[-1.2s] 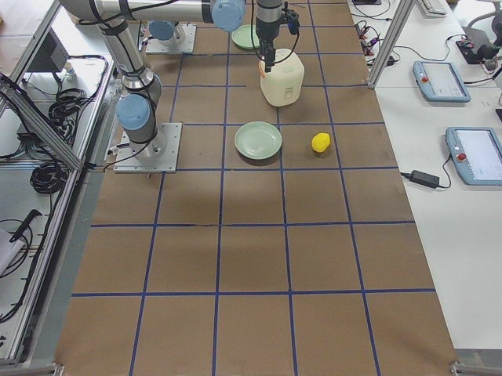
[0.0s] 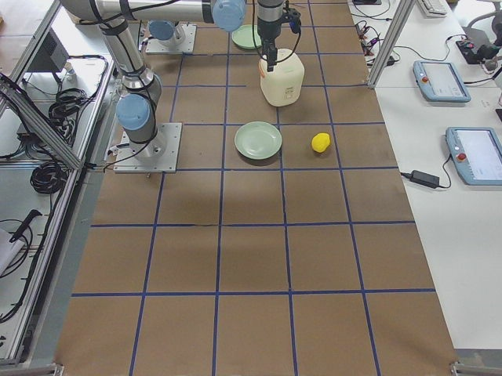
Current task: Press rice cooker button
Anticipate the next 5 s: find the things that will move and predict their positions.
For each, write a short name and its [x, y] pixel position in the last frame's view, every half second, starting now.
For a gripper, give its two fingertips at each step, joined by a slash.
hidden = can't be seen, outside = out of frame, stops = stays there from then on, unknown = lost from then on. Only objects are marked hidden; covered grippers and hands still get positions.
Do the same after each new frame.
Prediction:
robot's right gripper: [265, 55]/[270, 71] [270, 57]/[272, 63] [279, 56]/[279, 56] [292, 61]/[292, 61] [295, 65]/[295, 65] [291, 64]/[291, 65] [288, 66]/[288, 66] stops

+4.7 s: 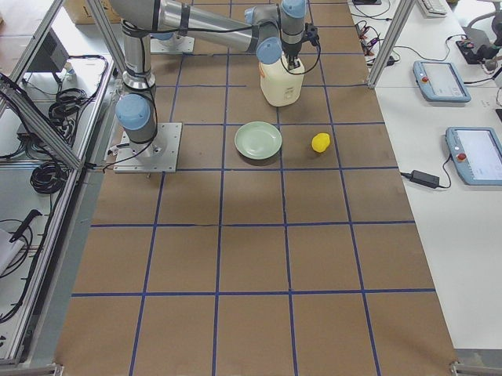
robot's right gripper: [290, 68]/[290, 68] [290, 69]/[290, 69] [289, 62]/[289, 63] [279, 50]/[284, 60] [274, 48]/[280, 65] [270, 48]/[275, 65] [265, 49]/[270, 66] [263, 51]/[268, 68] [261, 53]/[266, 70] stops

